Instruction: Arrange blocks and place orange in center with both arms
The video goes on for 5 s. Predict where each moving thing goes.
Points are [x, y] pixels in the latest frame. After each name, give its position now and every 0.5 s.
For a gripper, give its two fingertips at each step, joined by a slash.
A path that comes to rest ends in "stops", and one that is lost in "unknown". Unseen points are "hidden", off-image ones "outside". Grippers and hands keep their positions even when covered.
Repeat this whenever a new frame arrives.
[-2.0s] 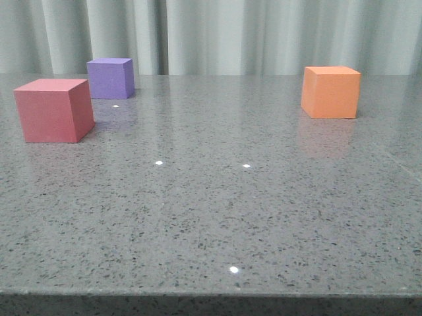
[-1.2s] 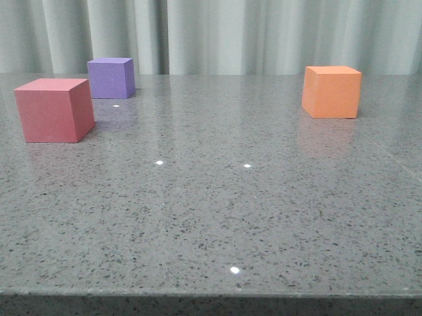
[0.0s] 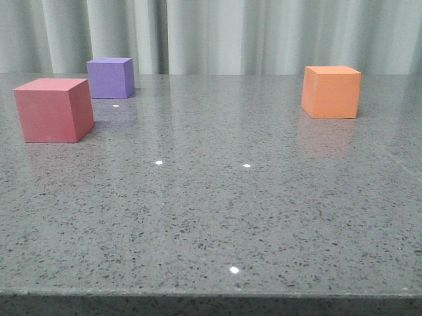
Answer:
orange cube: [332, 92] [332, 92] [333, 92] [334, 88] [235, 45] [208, 82] [206, 88] stops
right gripper: outside [351, 17]/[421, 28] [329, 56]/[390, 60] [311, 84]/[364, 82] [213, 39]/[262, 41] [187, 78]/[233, 78] [180, 65]/[234, 73] [235, 25]/[287, 34] outside outside outside

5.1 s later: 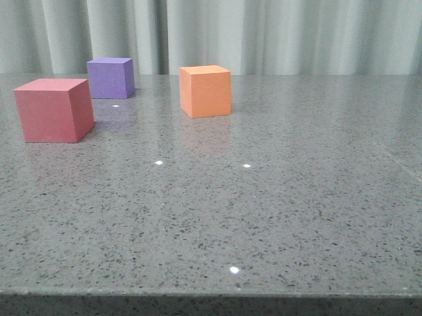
left gripper: outside outside outside outside outside outside outside [140, 22]/[203, 7] [155, 35]/[220, 23] [169, 56]/[233, 47] [176, 94]/[233, 90]

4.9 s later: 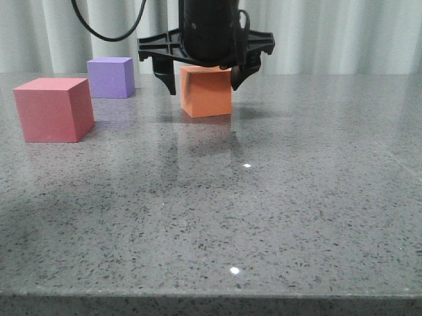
orange cube: [206, 91] [203, 85] [163, 12] [95, 9] [68, 37] [83, 73] [89, 88] stops
left gripper: [174, 95]/[235, 90] [181, 89]/[226, 88] [168, 19]/[218, 23] outside [37, 33]/[89, 41] [54, 69]/[102, 78] [61, 83]/[108, 93] [55, 78]/[111, 87] outside outside outside

